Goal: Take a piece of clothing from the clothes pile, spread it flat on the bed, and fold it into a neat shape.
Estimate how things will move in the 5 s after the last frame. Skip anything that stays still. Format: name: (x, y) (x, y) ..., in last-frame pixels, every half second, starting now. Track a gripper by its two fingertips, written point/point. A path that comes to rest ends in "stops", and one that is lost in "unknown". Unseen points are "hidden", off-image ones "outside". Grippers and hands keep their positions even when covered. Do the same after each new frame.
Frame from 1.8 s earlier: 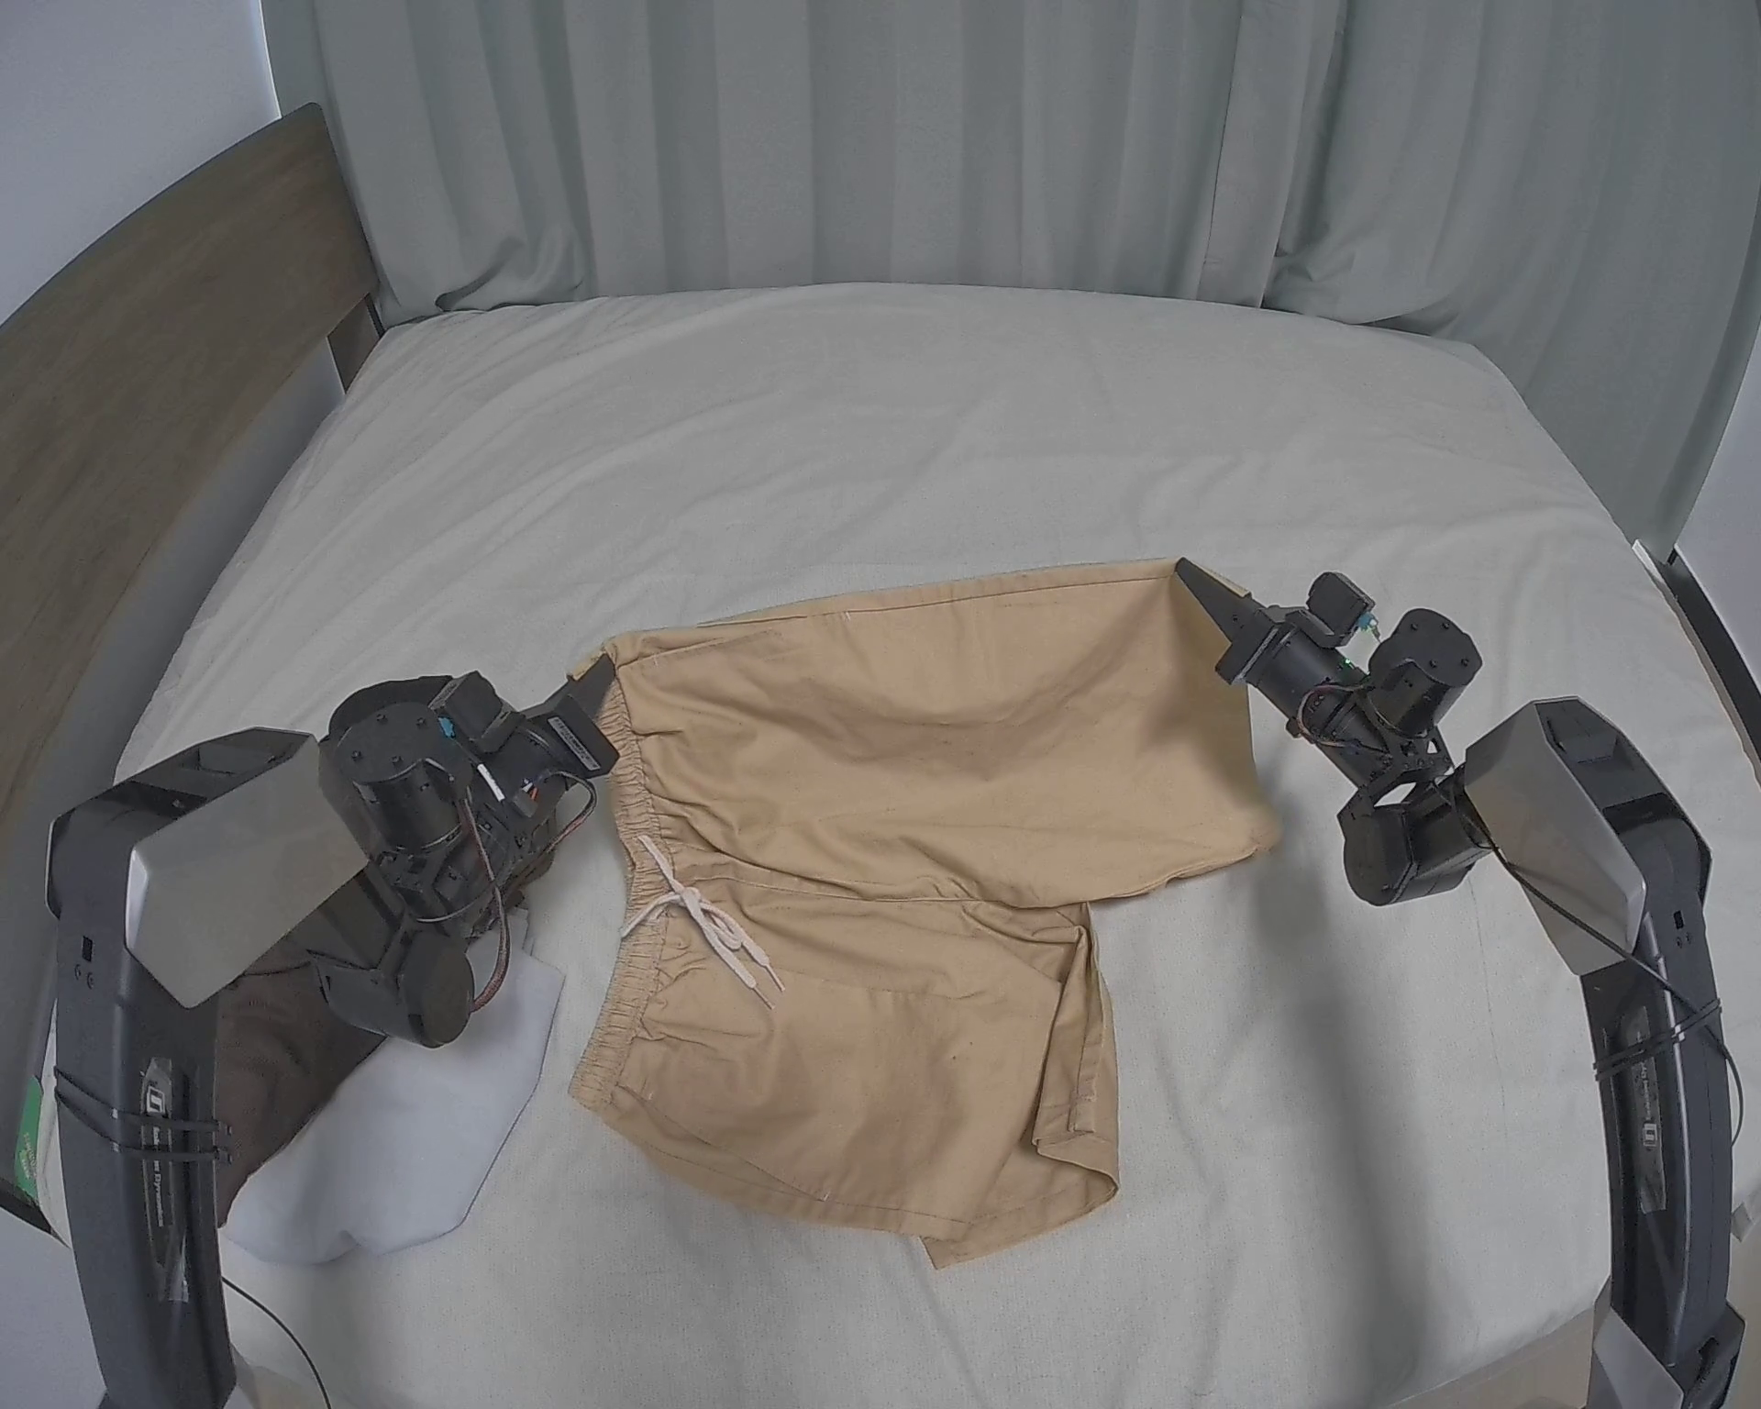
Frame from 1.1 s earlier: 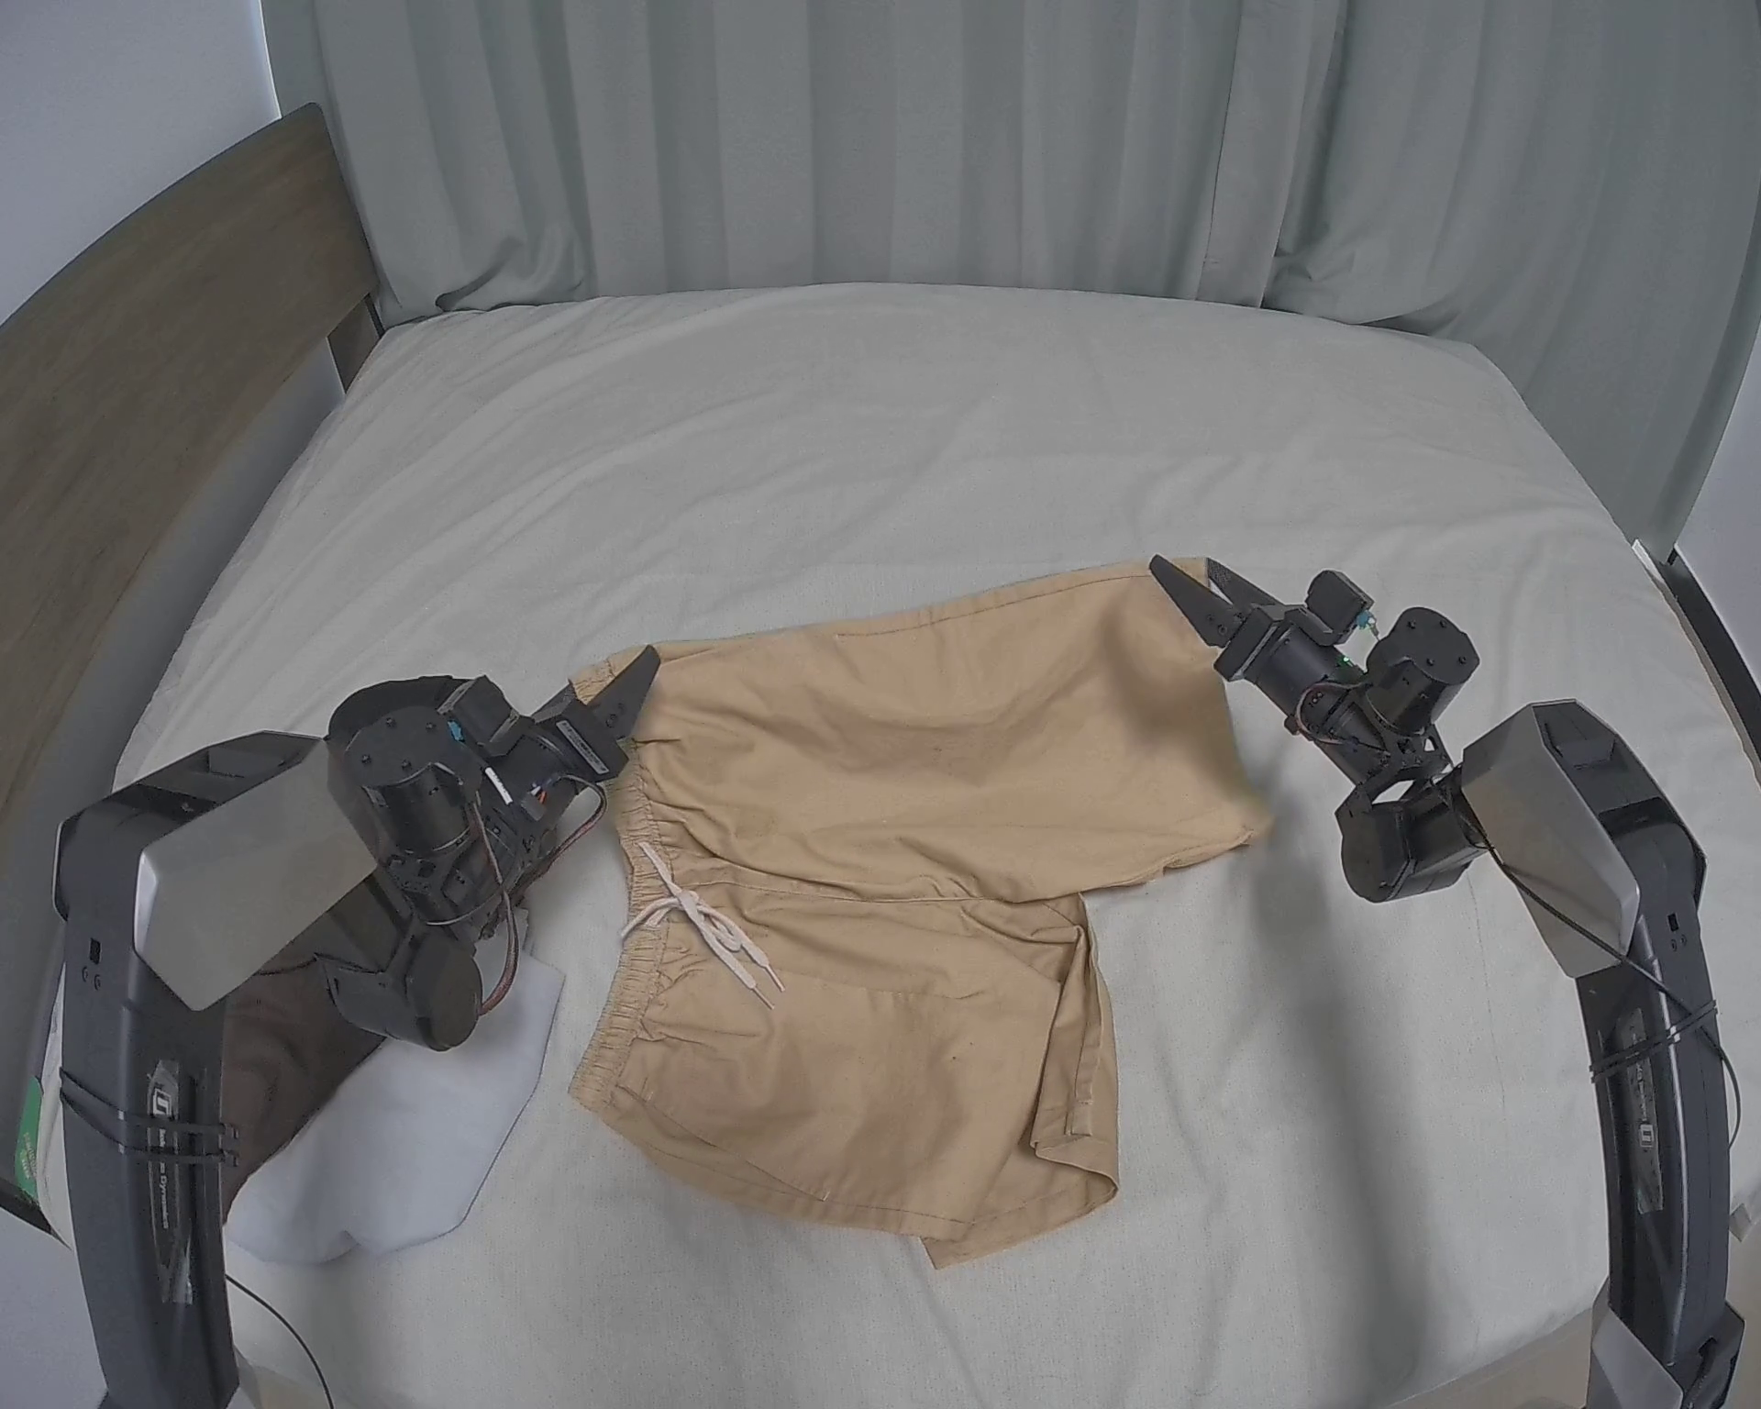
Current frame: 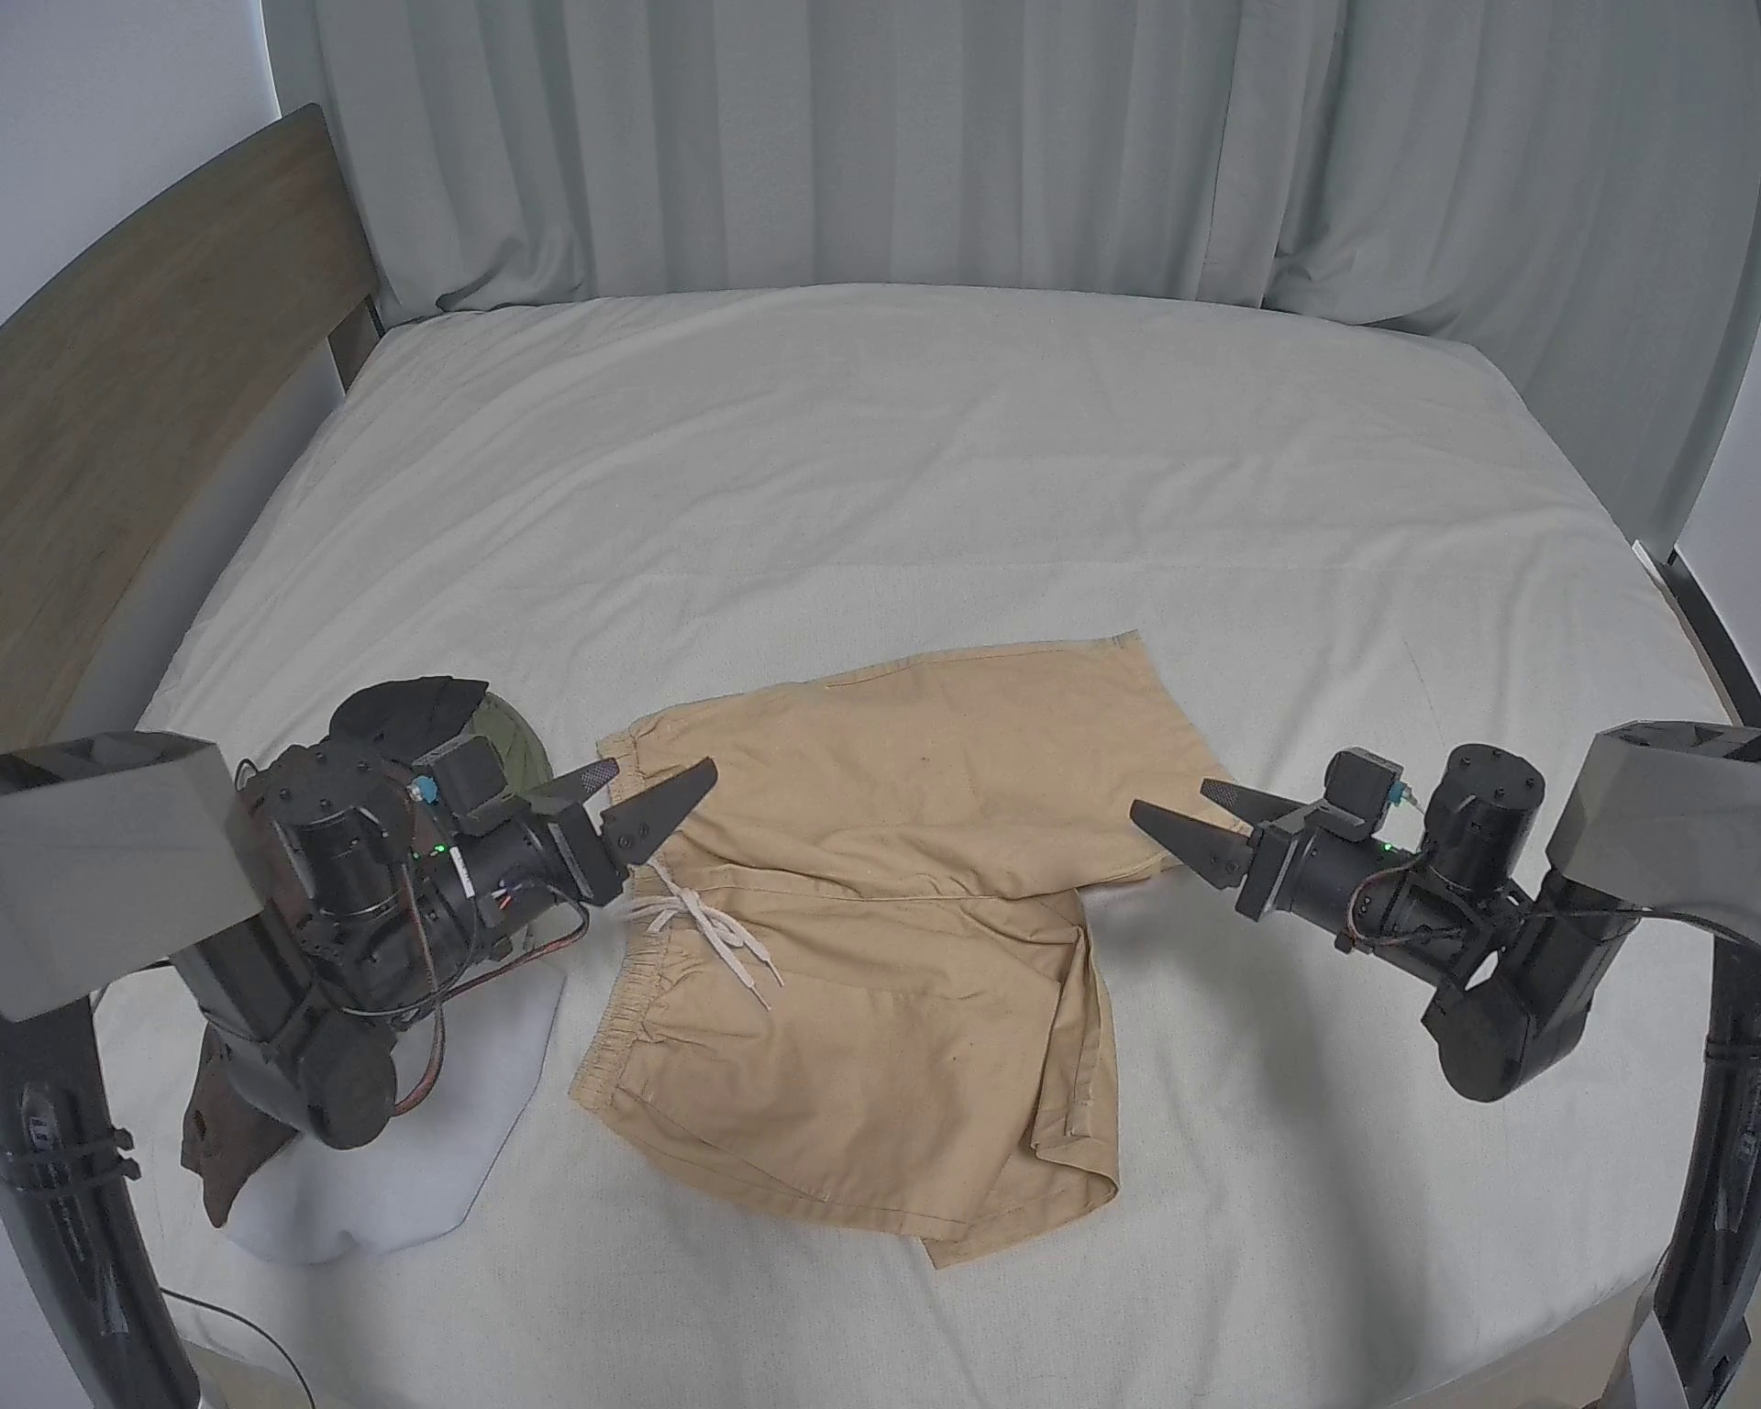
robot's left gripper: (617, 770)/(711, 774) (591, 793)/(685, 863) (581, 797)/(681, 897) (586, 812)/(686, 918) (593, 823)/(692, 929) stops
robot's right gripper: (1139, 803)/(1208, 782) (1122, 878)/(1190, 842) (1121, 922)/(1189, 882) (1100, 1003)/(1172, 956) (1073, 1056)/(1151, 1008) (1041, 1106)/(1120, 1059) (1024, 1128)/(1104, 1083) (1068, 1107)/(1073, 1105) (1132, 1075)/(1137, 1073) (1207, 1014)/(1211, 1012) (1249, 981)/(1254, 980)

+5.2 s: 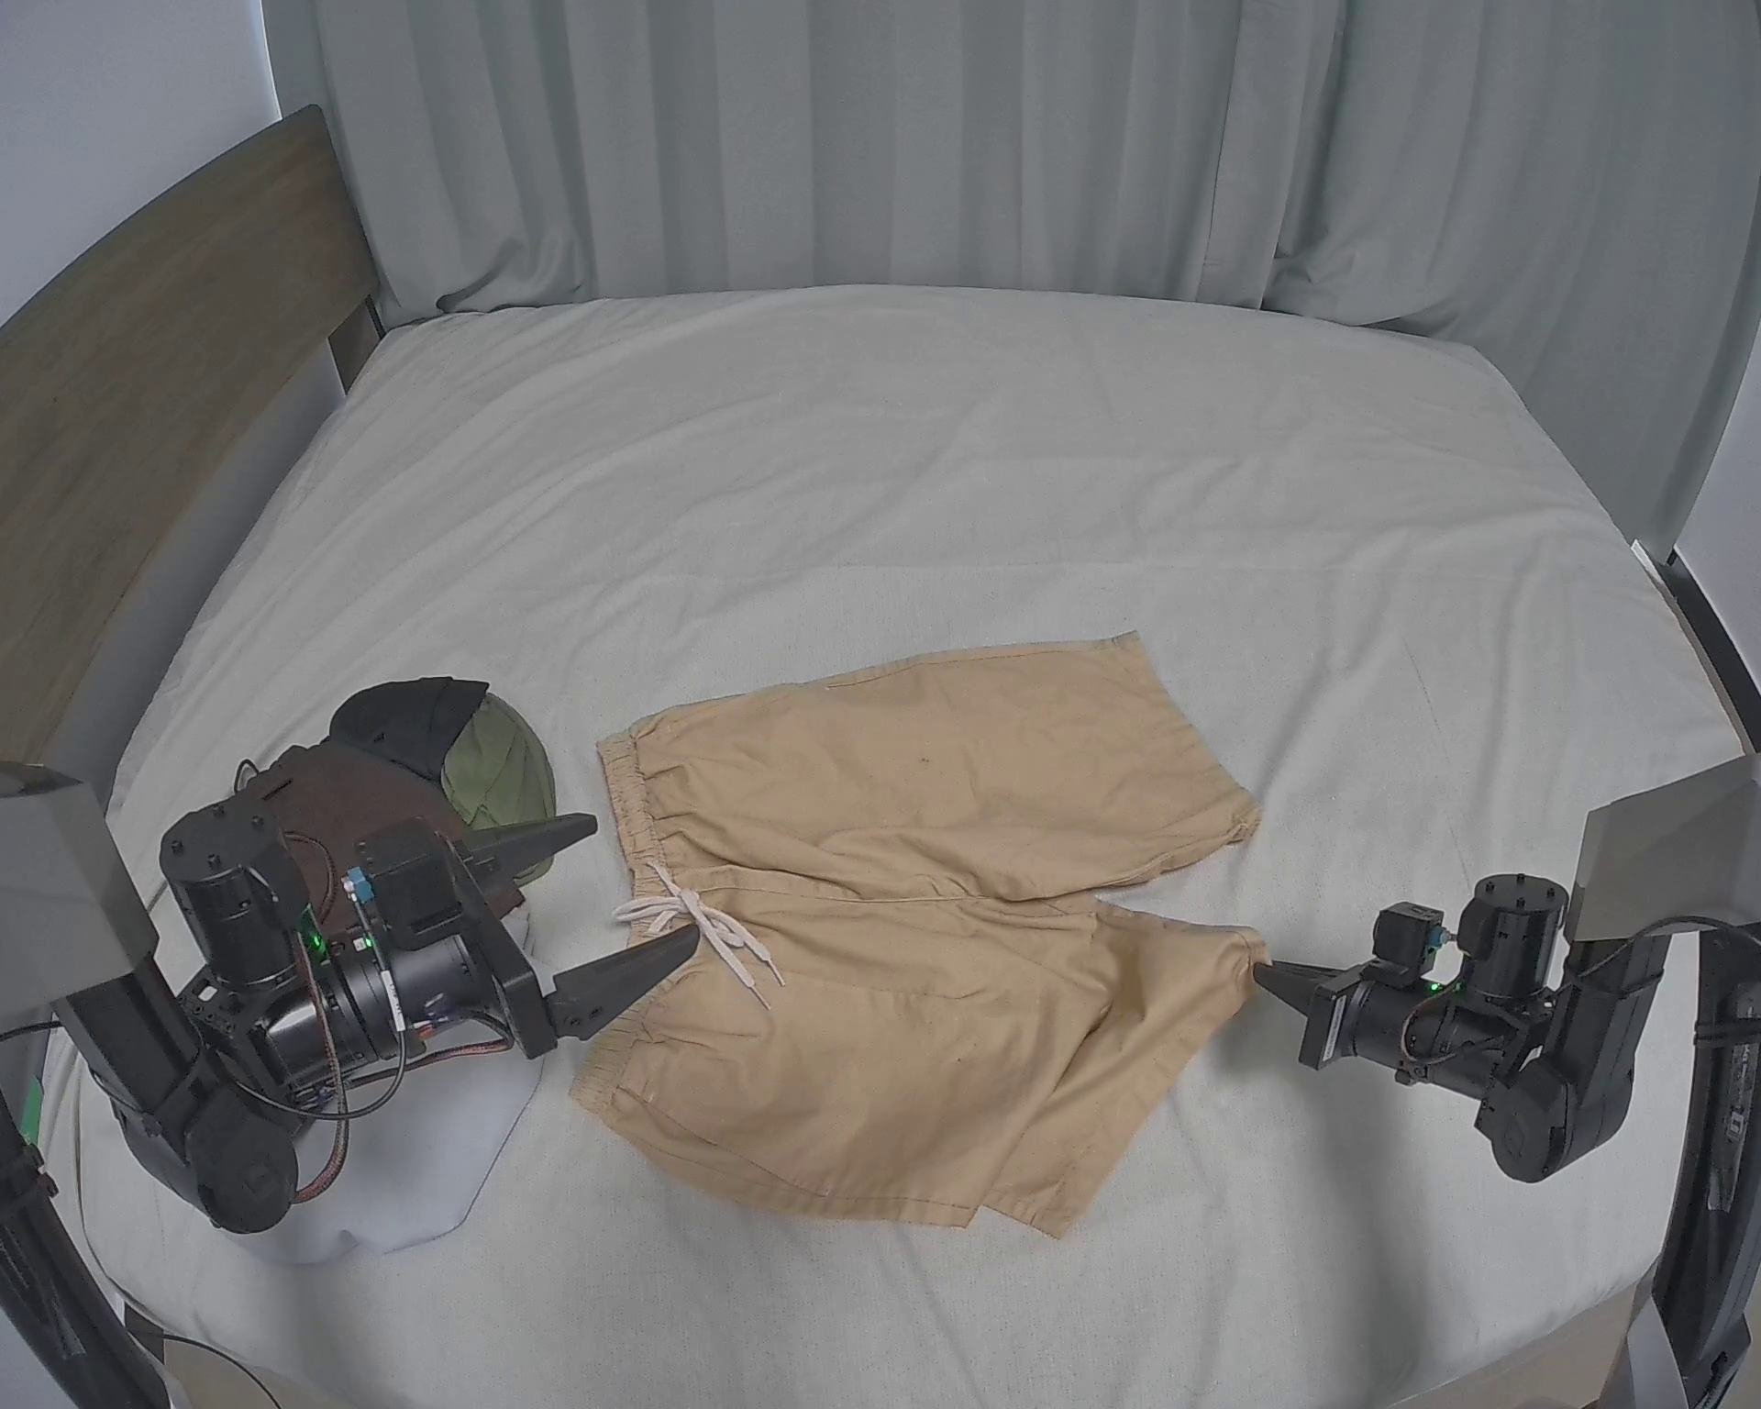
robot's right gripper: (1258, 964)/(1263, 963) (1264, 898)/(1268, 897) (1260, 855)/(1264, 854) (1253, 855)/(1258, 854) (1212, 911)/(1290, 887) (1198, 1021)/(1274, 985) (1175, 1107)/(1244, 1062) (1141, 1158)/(1210, 1111) (1133, 1156)/(1184, 1119) (1185, 1143)/(1189, 1140) (1275, 1167)/(1279, 1164)

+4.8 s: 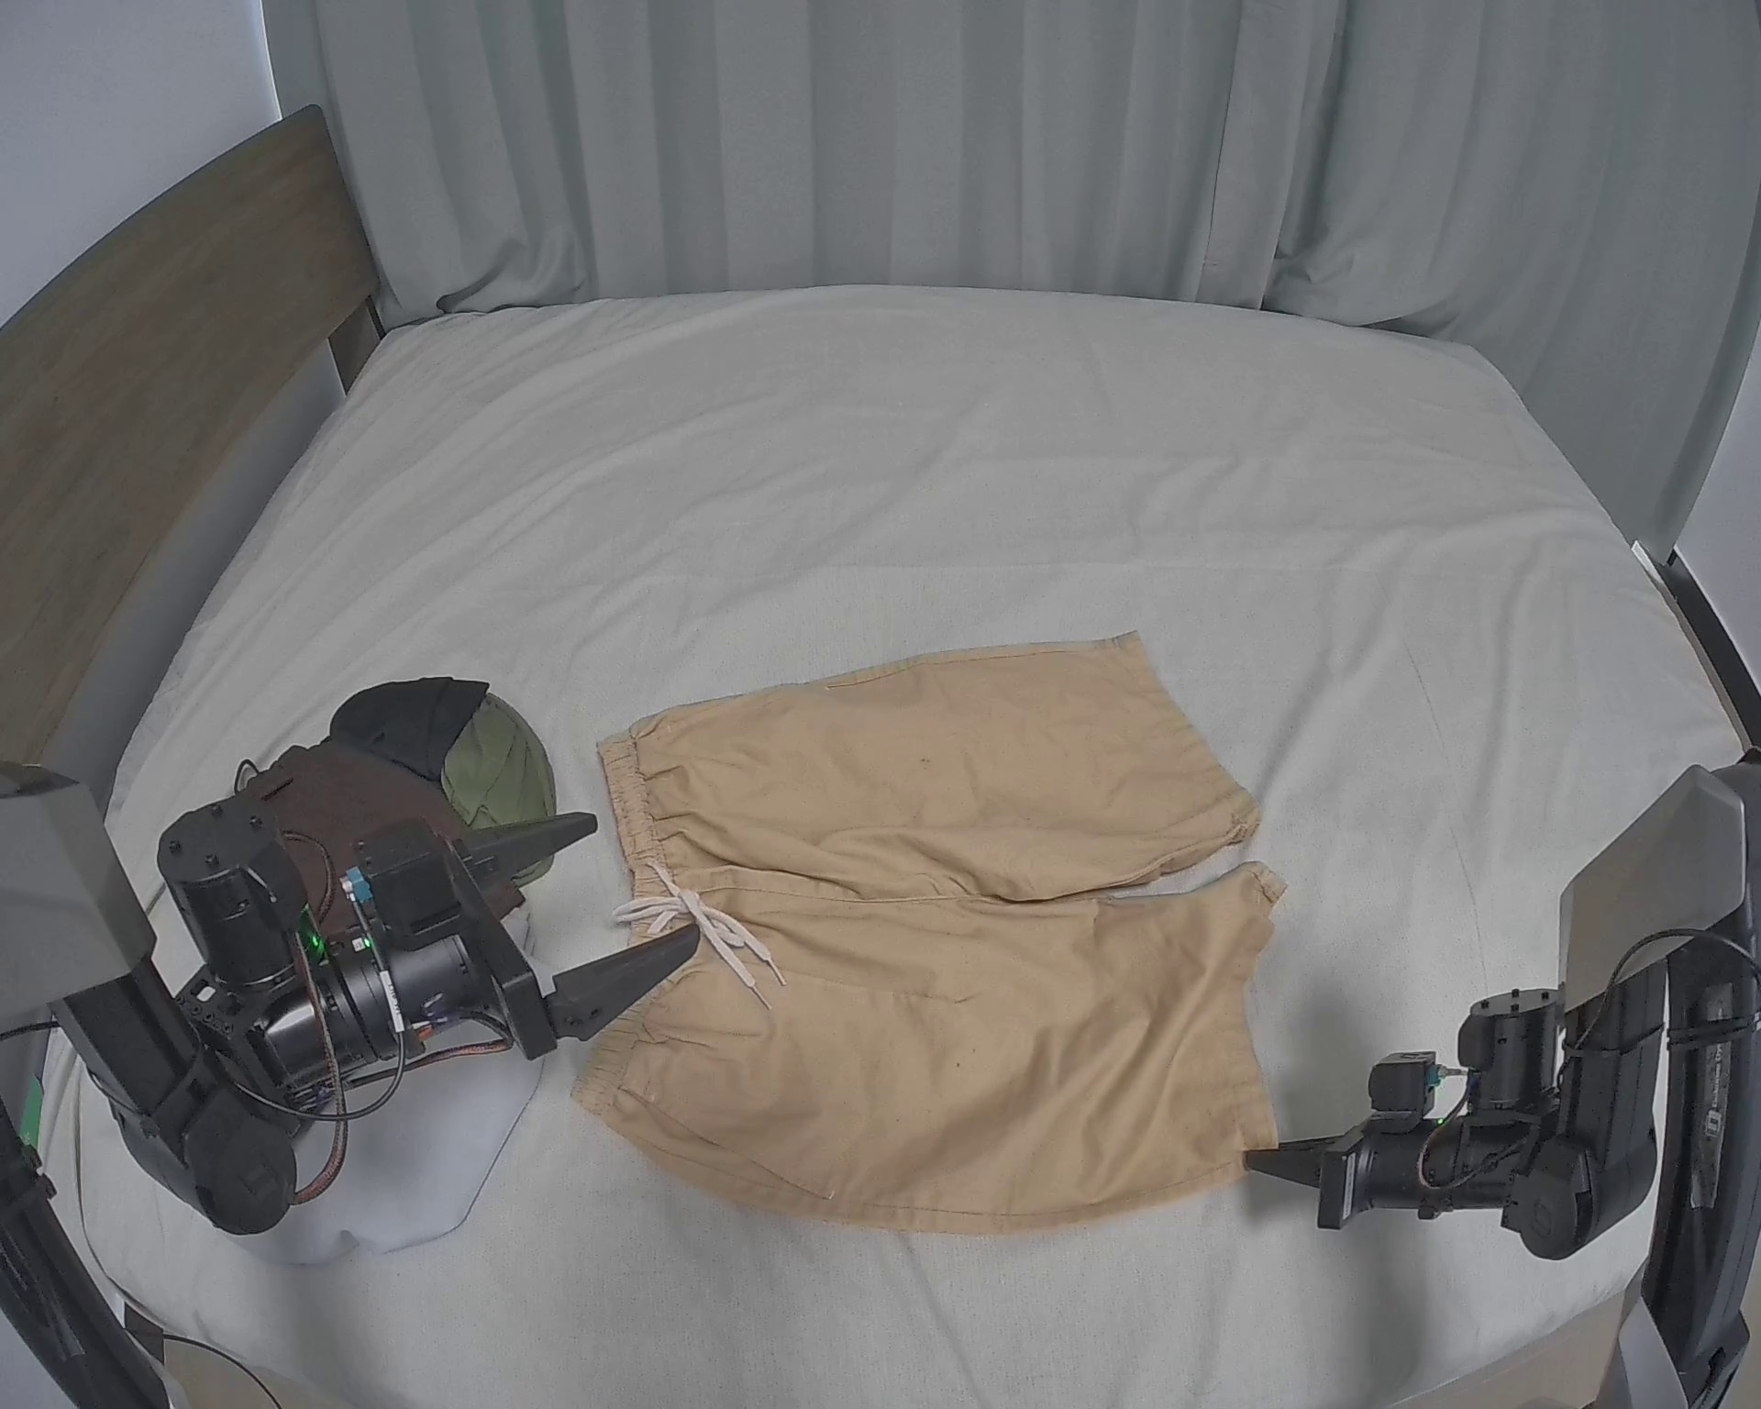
robot's left gripper: (595, 828)/(693, 935) (596, 833)/(693, 940) (595, 842)/(692, 949) (553, 912)/(633, 1012) (546, 995)/(619, 1072) (548, 1056)/(616, 1101) (556, 1080)/(623, 1115) (558, 1101)/(630, 1113) (590, 1107)/(661, 1104) (607, 1105)/(679, 1101) (639, 1105)/(644, 1104)
robot's right gripper: (1250, 1153)/(1254, 1151) (1292, 1169)/(1296, 1167) (1257, 1182)/(1321, 1143) (1240, 1097)/(1305, 1041) (1217, 1062)/(1282, 999) (1214, 1063)/(1279, 999) (1214, 1065)/(1278, 1001) (1213, 1061)/(1278, 997) (1215, 1059)/(1280, 995) (1214, 1061)/(1279, 997) (1217, 1079)/(1282, 1015)

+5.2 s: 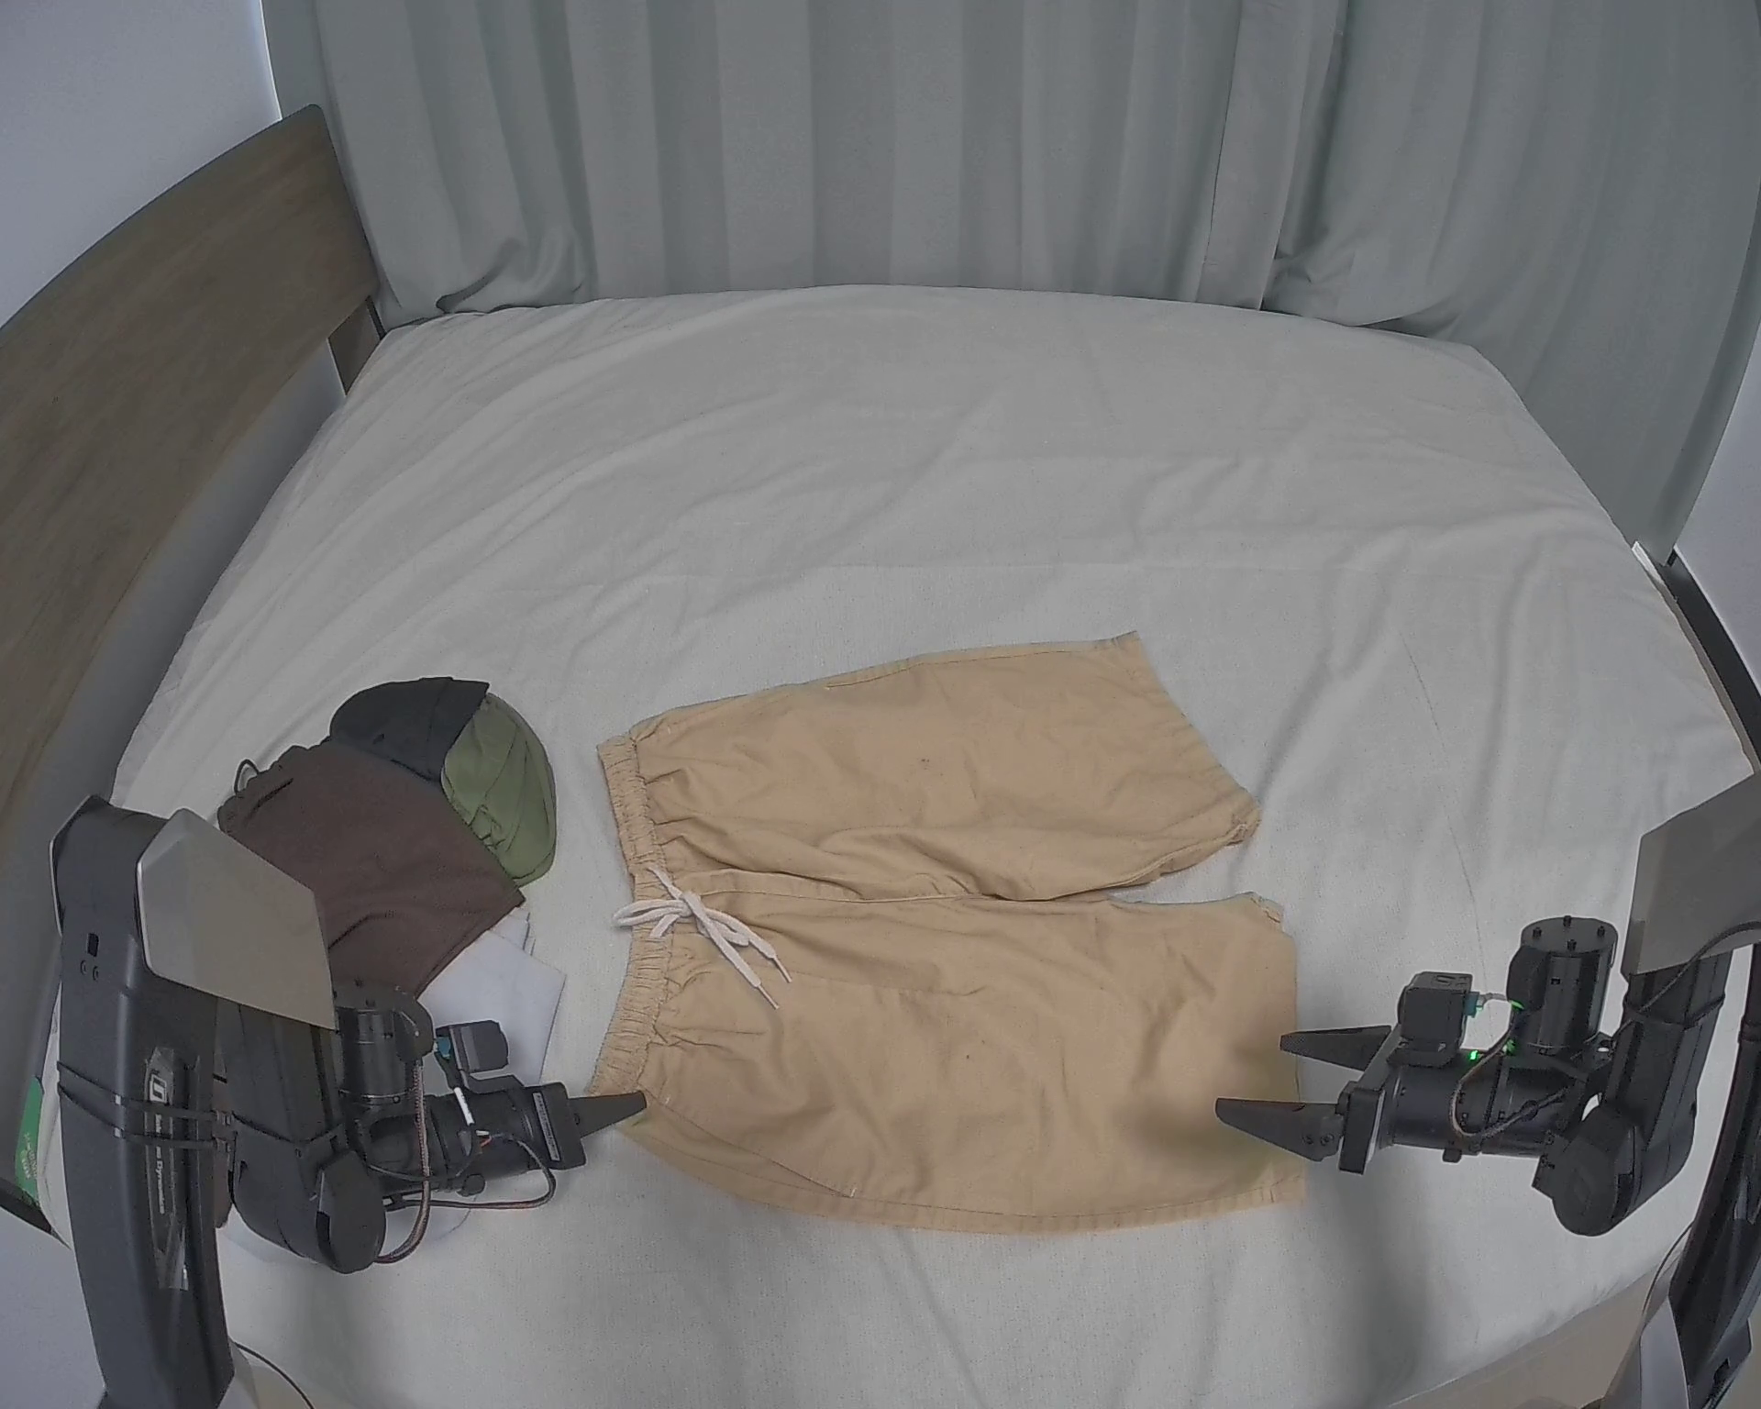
tan drawstring shorts: (949, 941) (949, 941) (949, 941) (949, 941) (949, 941) (949, 941) (949, 950) (947, 968) (942, 986) stops
robot's left gripper: (638, 1104)/(644, 1104) (639, 1105)/(645, 1105) (639, 1106)/(645, 1106) (639, 1106)/(644, 1106) (639, 1106)/(644, 1106) (639, 1106)/(644, 1106) (632, 1130)/(637, 1130) (622, 1185)/(627, 1186) (619, 1229)/(625, 1231) (619, 1251)/(624, 1253) (627, 1212)/(632, 1214)
robot's right gripper: (1221, 1101)/(1284, 1037) (1232, 1154)/(1297, 1096) (1255, 1176)/(1321, 1132) (1248, 1192)/(1314, 1154) (1244, 1190)/(1297, 1159) (1269, 1174)/(1272, 1172) (1269, 1175)/(1272, 1173) (1276, 1193)/(1279, 1190) (1278, 1199)/(1281, 1197) (1280, 1213)/(1283, 1210) (1278, 1176)/(1281, 1173)

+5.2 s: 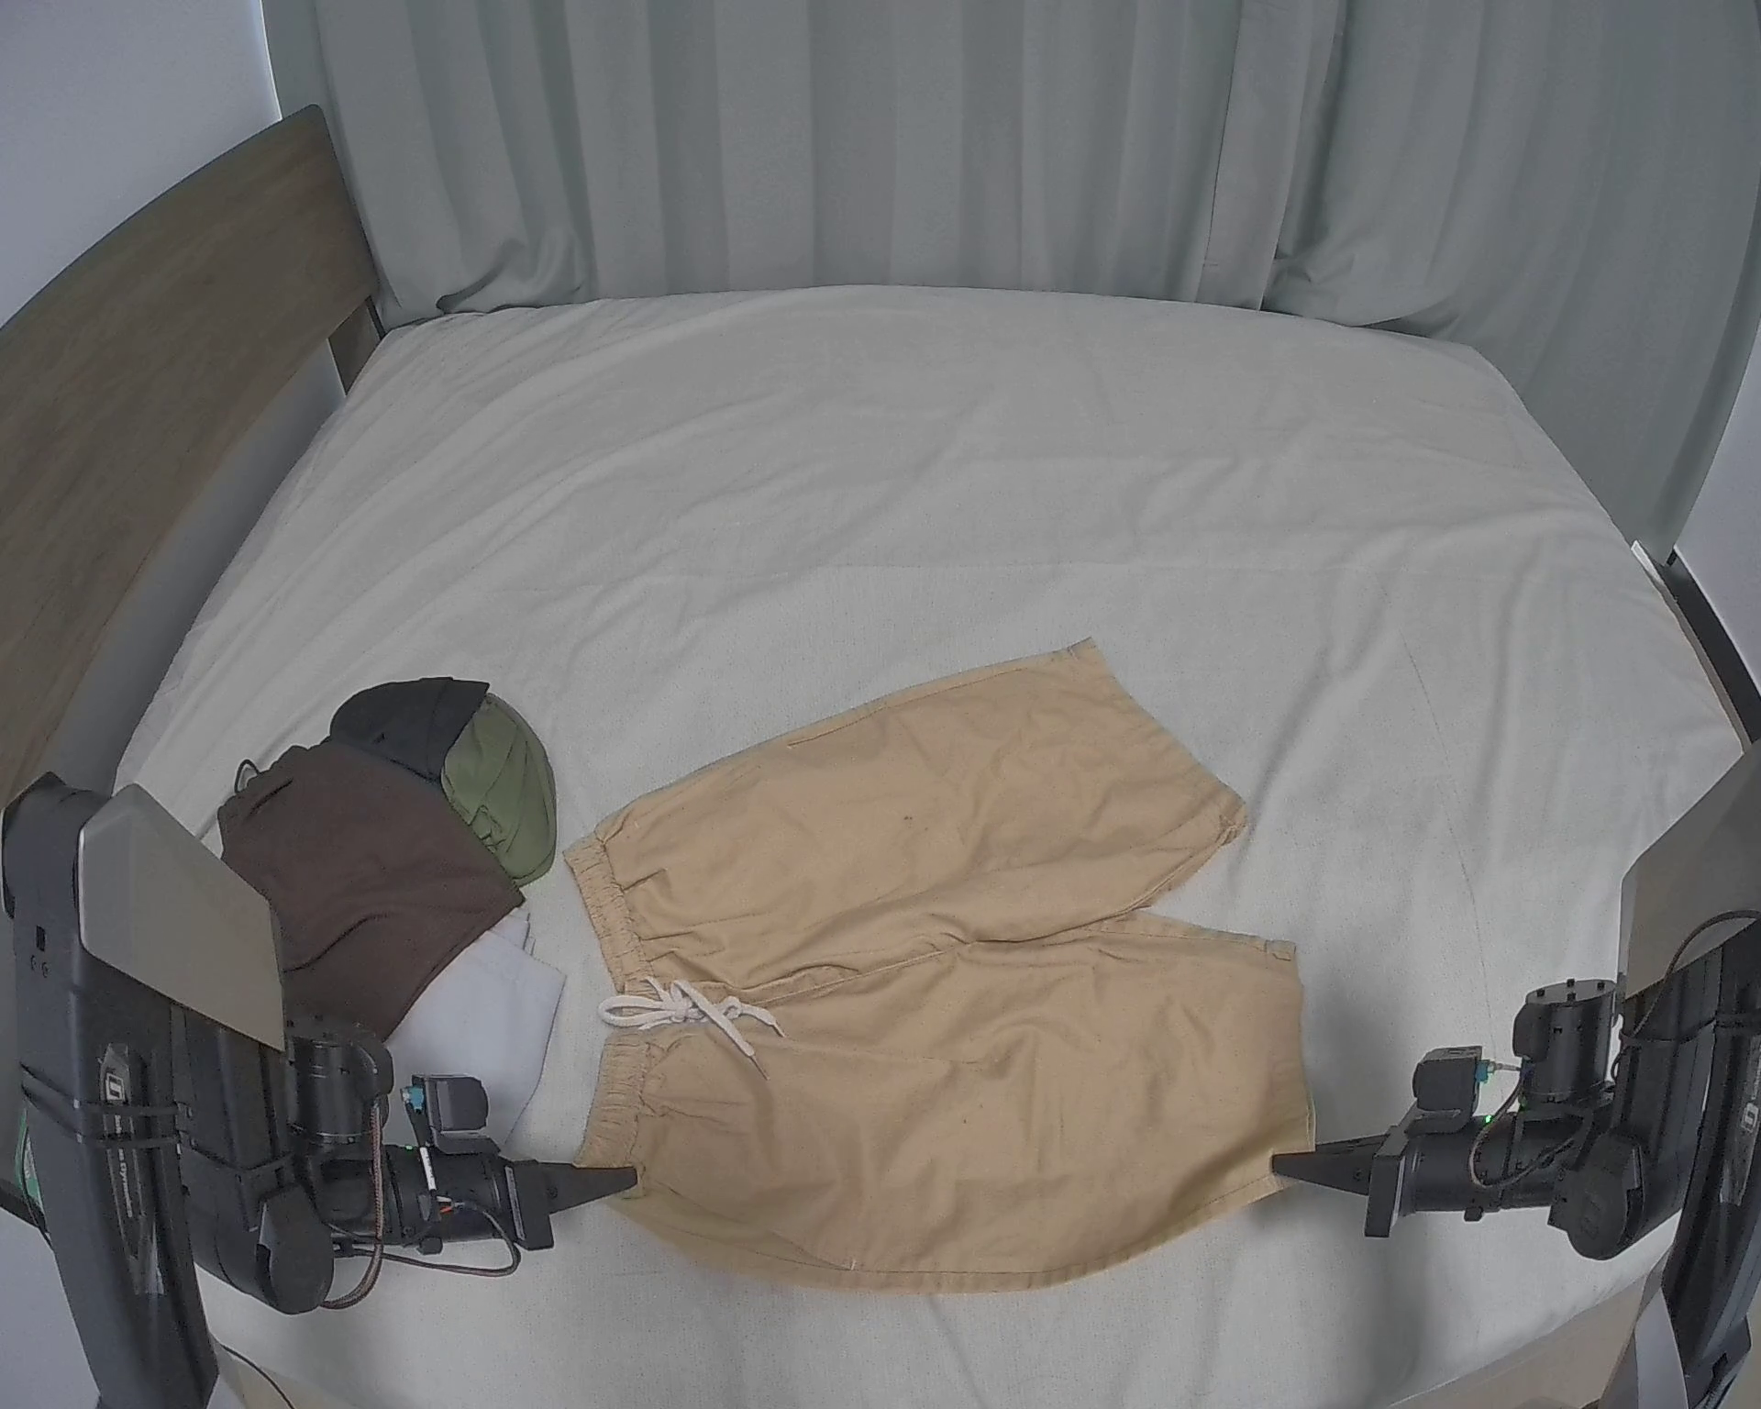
tan drawstring shorts: (938, 988) (934, 974) (929, 964) (925, 955) (922, 947) (919, 934) (919, 920) (921, 901) (925, 883) (929, 864) (934, 844)
robot's left gripper: (628, 1180)/(633, 1181) (628, 1150)/(633, 1152) (626, 1121)/(631, 1122) (626, 1103)/(631, 1104) (624, 1091)/(630, 1092) (622, 1067)/(627, 1067) (618, 1046)/(623, 1045) (610, 1012)/(614, 1012) (605, 993)/(609, 992) (597, 956)/(602, 955) (586, 901)/(590, 898)
robot's right gripper: (1277, 1159)/(1280, 1156) (1277, 1121)/(1280, 1118) (1279, 1084)/(1282, 1080) (1280, 1056)/(1283, 1054) (1282, 1019)/(1285, 1017) (1284, 976)/(1287, 974) (1278, 944)/(1281, 942) (1279, 904)/(1282, 902) (1276, 843)/(1279, 841) (1261, 719)/(1264, 718) (1228, 652)/(1232, 651)

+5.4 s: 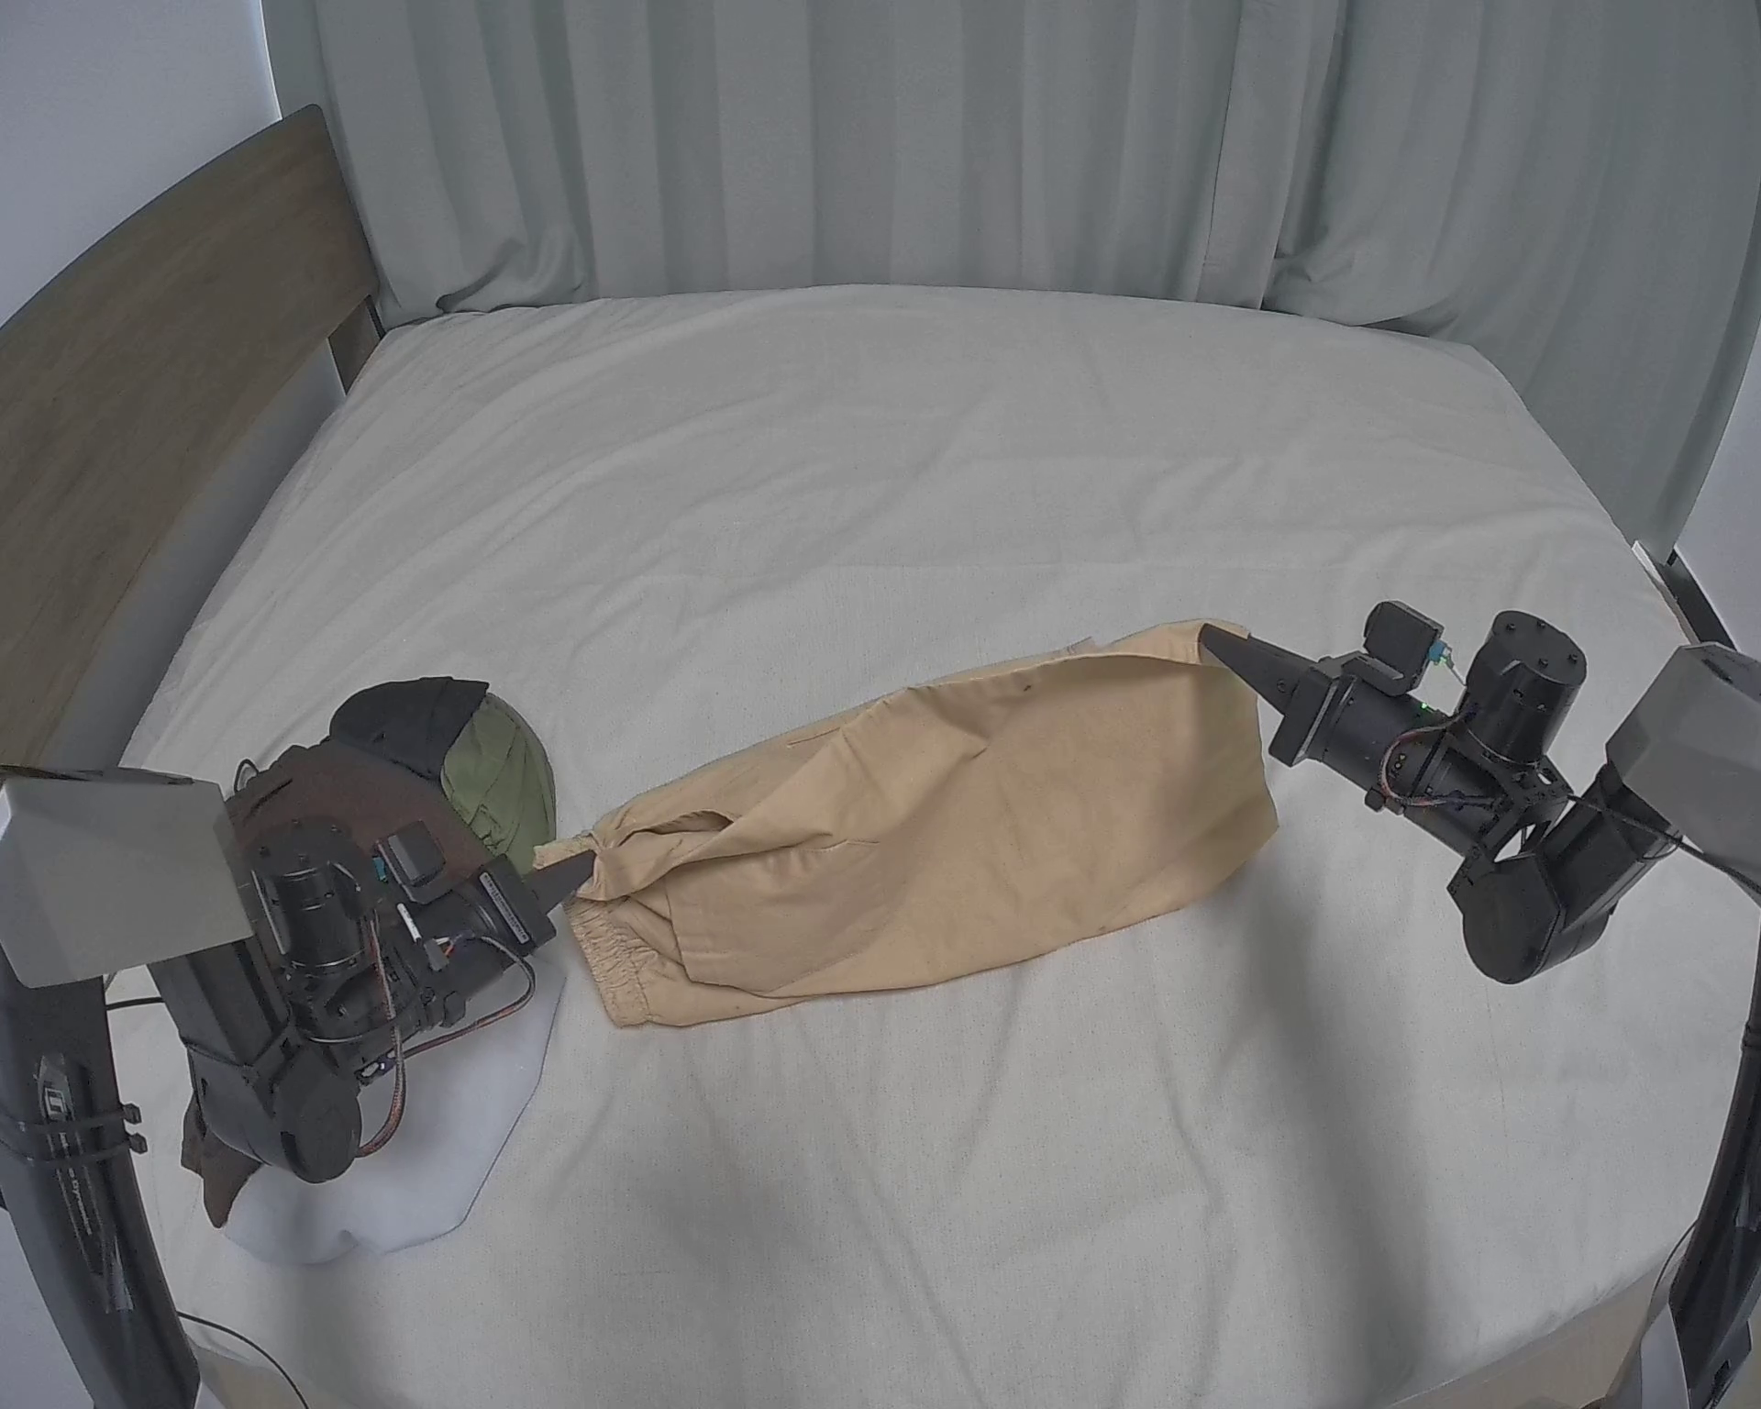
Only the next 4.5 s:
tan drawstring shorts: (938, 828) (935, 823) (927, 817) (923, 819) (920, 822) (901, 834) stops
robot's left gripper: (592, 867)/(597, 863) (600, 855)/(606, 851) (605, 846)/(610, 842) (602, 839)/(607, 836) (599, 845)/(604, 842) (540, 855)/(607, 800) (524, 818)/(591, 759) (533, 754)/(596, 689) (530, 721)/(596, 662) (532, 722)/(606, 673)
robot's right gripper: (1207, 629)/(1210, 629) (1194, 612)/(1197, 612) (1164, 592)/(1168, 592) (1149, 597)/(1153, 596) (1138, 610)/(1141, 610) (1095, 622)/(1156, 615) (1063, 741)/(1136, 722) (1060, 832)/(1137, 811) (1072, 888)/(1150, 867) (1082, 940)/(1160, 920)

